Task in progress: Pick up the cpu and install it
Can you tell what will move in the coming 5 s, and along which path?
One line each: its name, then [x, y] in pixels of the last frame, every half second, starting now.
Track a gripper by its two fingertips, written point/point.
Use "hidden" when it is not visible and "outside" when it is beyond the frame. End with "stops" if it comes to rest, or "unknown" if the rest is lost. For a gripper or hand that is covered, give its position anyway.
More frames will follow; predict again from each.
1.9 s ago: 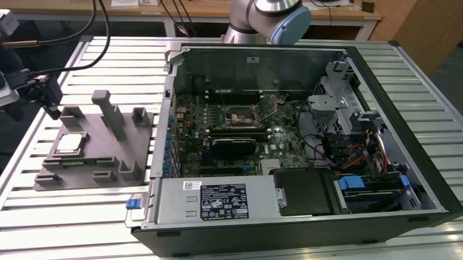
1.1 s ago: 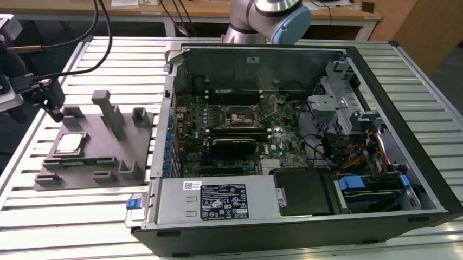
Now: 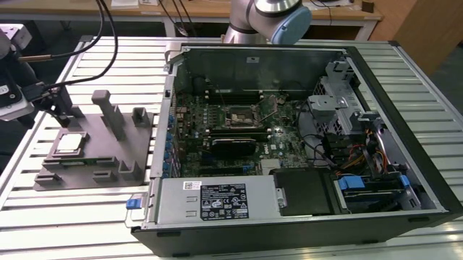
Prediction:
gripper: [69, 129]/[39, 130] [70, 129]/[39, 130] [70, 130]/[40, 131] [73, 132]/[43, 133] [75, 134]/[46, 135] [77, 135]/[47, 137] [79, 137]/[50, 138] [80, 139]/[51, 140] [82, 141]/[53, 142] stops

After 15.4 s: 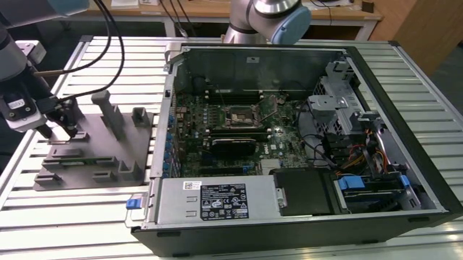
silver square CPU: [61, 134] [59, 132] [57, 129] [54, 126] [52, 125] [51, 123] [49, 120] [46, 118] [43, 114] [40, 111] [37, 109]
gripper: [76, 138]/[56, 139] [75, 136]/[54, 137] [72, 133]/[51, 134] [71, 131]/[50, 132] [70, 131]/[49, 132] [68, 128]/[47, 129] [66, 125]/[44, 126] [64, 123]/[42, 123] [61, 119]/[38, 120] [59, 116]/[35, 117] [57, 114]/[34, 115]

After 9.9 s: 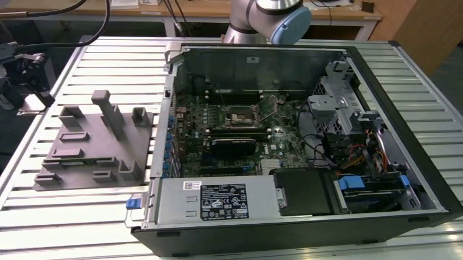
silver square CPU: [32, 103] [31, 103] [31, 102] [30, 102] [30, 101] [28, 99] [27, 98] [26, 97] stops
gripper: [54, 109]/[29, 110] [53, 109]/[29, 109] [53, 108]/[28, 109] [52, 107]/[28, 108] [52, 107]/[27, 107] [51, 105]/[26, 106] [50, 104]/[25, 105] [49, 104]/[24, 104] stops

